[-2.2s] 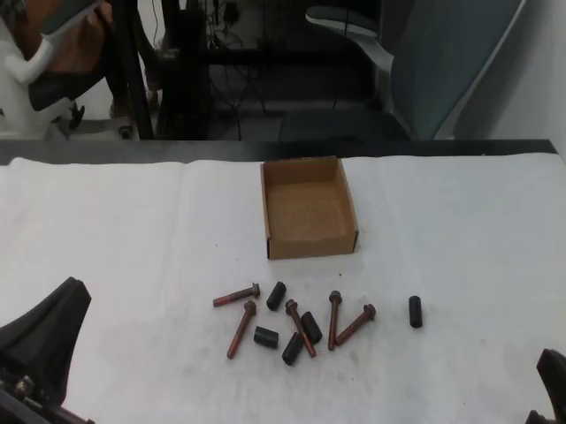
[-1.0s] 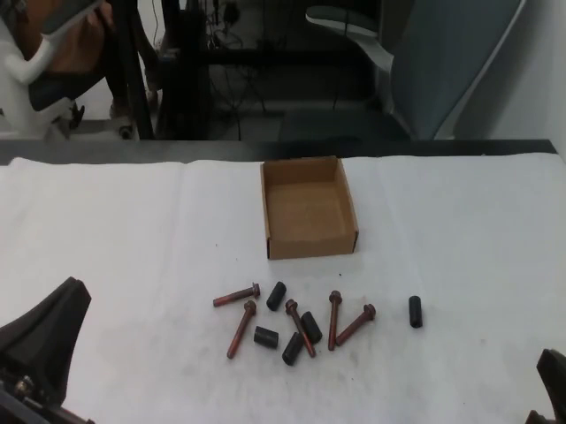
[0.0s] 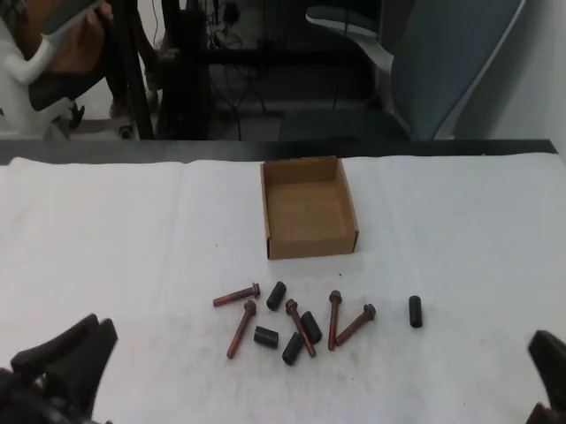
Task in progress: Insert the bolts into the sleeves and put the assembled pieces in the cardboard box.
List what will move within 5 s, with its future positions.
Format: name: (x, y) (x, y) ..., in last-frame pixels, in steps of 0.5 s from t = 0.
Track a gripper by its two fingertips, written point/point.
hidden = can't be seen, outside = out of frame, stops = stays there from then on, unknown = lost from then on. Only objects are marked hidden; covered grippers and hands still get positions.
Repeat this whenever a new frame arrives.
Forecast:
copper-colored bolt: (237, 295) (237, 295) (237, 295) (236, 290) (235, 283) (242, 278) (258, 261) (235, 151) (256, 199) (276, 246) (276, 244)
black cylindrical sleeve: (415, 312) (415, 312) (415, 312) (417, 312) (421, 313) (421, 312) (420, 309) (356, 269) (320, 283) (284, 296) (286, 291)
left gripper: (92, 316)/(111, 323) (164, 268)/(179, 288) (218, 269)/(218, 296) (232, 278)/(229, 299) (240, 275)/(239, 290) (253, 267)/(253, 280) (263, 242)/(268, 253) (231, 117)/(243, 131) (245, 161)/(262, 178) (260, 205)/(281, 224) (259, 204)/(281, 222)
right gripper: (532, 344)/(543, 333) (476, 324)/(496, 310) (429, 305)/(460, 298) (407, 309)/(438, 314) (414, 315)/(429, 316) (414, 314)/(429, 315) (413, 312)/(428, 312) (348, 271)/(360, 254) (312, 286)/(327, 268) (276, 301)/(294, 281) (278, 296)/(297, 275)

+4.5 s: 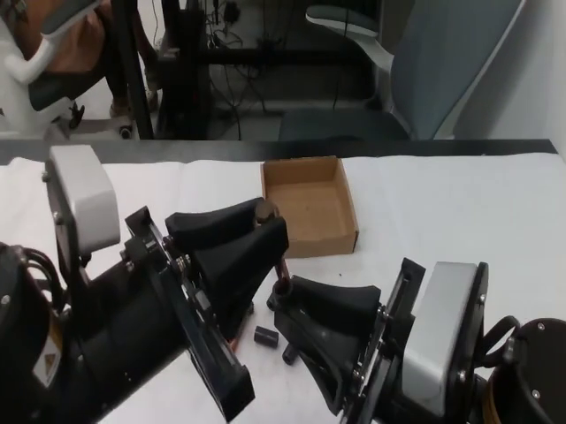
copper-colored bolt: (276, 246) (276, 244) (276, 242) (287, 212) (315, 141) (343, 71) (362, 116) (365, 167) (350, 189) (342, 191) (323, 206)
black cylindrical sleeve: (284, 296) (286, 291) (288, 286) (297, 259) (318, 196) (338, 134) (358, 135) (362, 155) (348, 180) (339, 183) (320, 198)
left gripper: (260, 205)/(281, 224) (259, 204)/(281, 222) (257, 204)/(280, 220) (256, 213)/(284, 234) (255, 238)/(294, 272) (254, 263)/(304, 310) (244, 311)/(272, 360) (245, 335)/(254, 383) (263, 325)/(265, 371) (267, 321)/(265, 361) (266, 325)/(264, 345)
right gripper: (276, 301)/(294, 281) (278, 296)/(297, 275) (280, 291)/(299, 270) (289, 262)/(309, 242) (308, 199)/(330, 180) (328, 135)/(351, 118) (349, 138)/(367, 124) (354, 159)/(369, 150) (341, 182)/(354, 177) (333, 185)/(345, 181) (313, 186)/(331, 183)

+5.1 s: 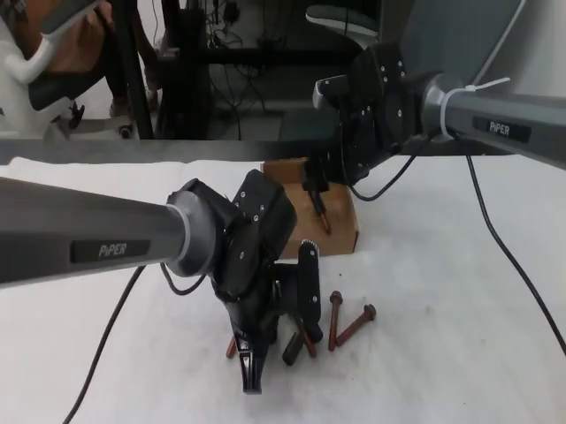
copper-colored bolt: (356, 324) (356, 324) (356, 324) (356, 324) (363, 333) (370, 278) (337, 174) (290, 182) (279, 192) (275, 197) (258, 208)
black cylindrical sleeve: (264, 334) (252, 235) (154, 155) (55, 76) (34, 63) (94, 114) (231, 240) (281, 270) (278, 252) (276, 251) (260, 238)
left gripper: (266, 326)/(264, 342) (251, 227)/(255, 243) (147, 148)/(164, 167) (43, 68)/(73, 91) (21, 55)/(54, 78) (83, 107)/(109, 127) (225, 232)/(240, 250) (274, 263)/(289, 281) (271, 246)/(287, 263) (269, 243)/(285, 261) (253, 226)/(270, 241)
right gripper: (308, 186)/(327, 184) (321, 158)/(352, 149) (335, 216)/(383, 229) (350, 273)/(413, 308) (361, 315)/(398, 335) (367, 271)/(382, 273) (327, 159)/(341, 149) (278, 165)/(292, 148) (266, 173)/(282, 156) (264, 178)/(281, 162) (266, 209)/(296, 187)

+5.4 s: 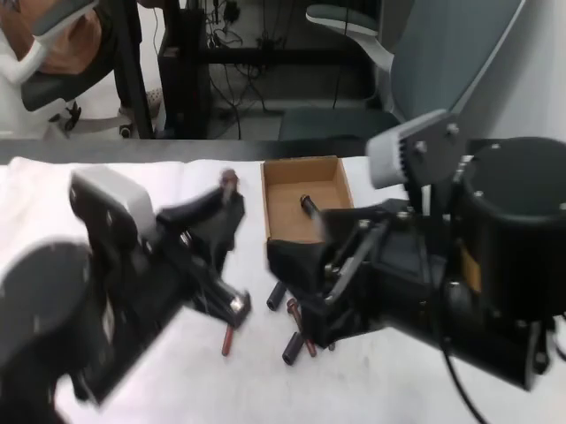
copper-colored bolt: (225, 217) (247, 155) (296, 161) (307, 188) (300, 209) stops
black cylindrical sleeve: (227, 211) (248, 147) (296, 155) (304, 189) (289, 224) stops
copper-colored bolt: (232, 325) (232, 325) (232, 325) (232, 325) (232, 325) (232, 325) (232, 325) (232, 325) (232, 325) (228, 323) (220, 319)
black cylindrical sleeve: hidden (311, 327) (311, 327) (311, 327) (311, 327) (316, 323) (325, 326) (339, 208) (365, 242) (367, 274) (335, 302)
copper-colored bolt: (334, 320) (334, 320) (334, 320) (334, 320) (334, 320) (334, 320) (345, 324) stops
left gripper: (222, 193)/(239, 203) (243, 135)/(255, 145) (293, 140)/(301, 151) (302, 146)/(309, 163) (287, 108)/(297, 137) (248, 102)/(264, 129) (221, 262)/(262, 273) (200, 338)/(245, 358) (207, 324)/(245, 340) (213, 315)/(240, 325) (217, 313)/(227, 316)
right gripper: (271, 254)/(323, 220) (323, 259)/(357, 254) (316, 318)/(351, 324) (309, 329)/(338, 330) (309, 326)/(337, 325) (310, 325)/(329, 323) (320, 329)/(334, 326) (332, 212)/(345, 202) (359, 245)/(371, 230) (362, 275)/(374, 257) (329, 304)/(342, 282)

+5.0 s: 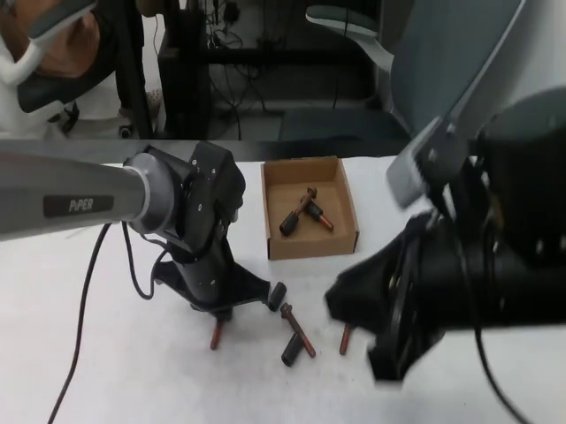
copper-colored bolt: (220, 319) (270, 259) (320, 199) (360, 175) (383, 204) (402, 217) (421, 226) (398, 202) (347, 155) (332, 172) (336, 204)
black cylindrical sleeve: (335, 302) (352, 299) (368, 297) (380, 288) (384, 271) (400, 250) (420, 227) (397, 192) (345, 148) (330, 165) (336, 201)
copper-colored bolt: (298, 330) (298, 331) (299, 331) (299, 331) (299, 331) (299, 331) (299, 331) (299, 331) (299, 331) (311, 325) (319, 322)
left gripper: (217, 313)/(227, 316) (264, 244)/(279, 250) (311, 175)/(330, 184) (349, 143)/(371, 153) (373, 166)/(396, 176) (368, 184)/(399, 202) (356, 200)/(396, 228) (319, 235)/(359, 260) (266, 281)/(299, 295) (253, 297)/(281, 305) (258, 293)/(284, 301)
right gripper: (329, 304)/(342, 282) (344, 303)/(360, 279) (358, 301)/(378, 277) (368, 293)/(390, 268) (369, 276)/(394, 250) (385, 251)/(411, 229) (404, 224)/(431, 207) (384, 188)/(407, 177) (336, 147)/(353, 141) (323, 165)/(337, 162) (318, 190)/(350, 187)

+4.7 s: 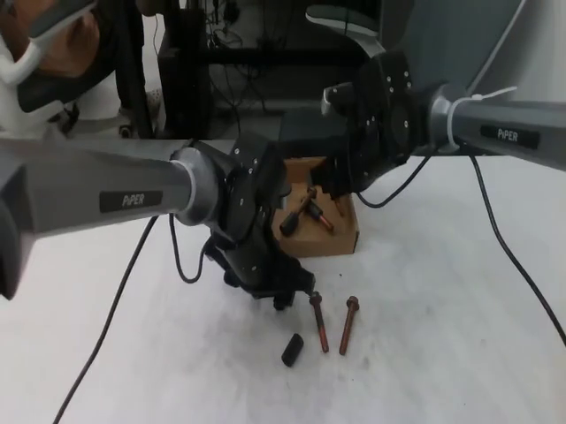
copper-colored bolt: (335, 195) (337, 210) (333, 210) (326, 211) stops
black cylindrical sleeve: (333, 187) (337, 209) (333, 210) (326, 210) stops
copper-colored bolt: (348, 325) (348, 325) (348, 325) (348, 325) (348, 325) (349, 318) (383, 220) (395, 185) (379, 202) (367, 217) (366, 217)
black cylindrical sleeve: (280, 295) (279, 296) (270, 294) (265, 289) (272, 238) (263, 243) (317, 272) (352, 282) (360, 280) stops
left gripper: (258, 295)/(286, 303) (257, 292)/(283, 299) (263, 296)/(277, 299) (260, 291)/(273, 294) (266, 240)/(280, 243) (257, 241)/(271, 249) (310, 263)/(324, 276) (344, 269)/(361, 287) (352, 265)/(370, 285) stops
right gripper: (326, 188)/(341, 185) (313, 192)/(356, 188) (362, 158)/(403, 156) (351, 307)/(393, 311) (347, 313)/(374, 318) (346, 299)/(358, 299) (376, 198)/(392, 183) (388, 160)/(408, 139) (374, 170)/(394, 151) (360, 181)/(379, 162) (359, 181)/(378, 162)

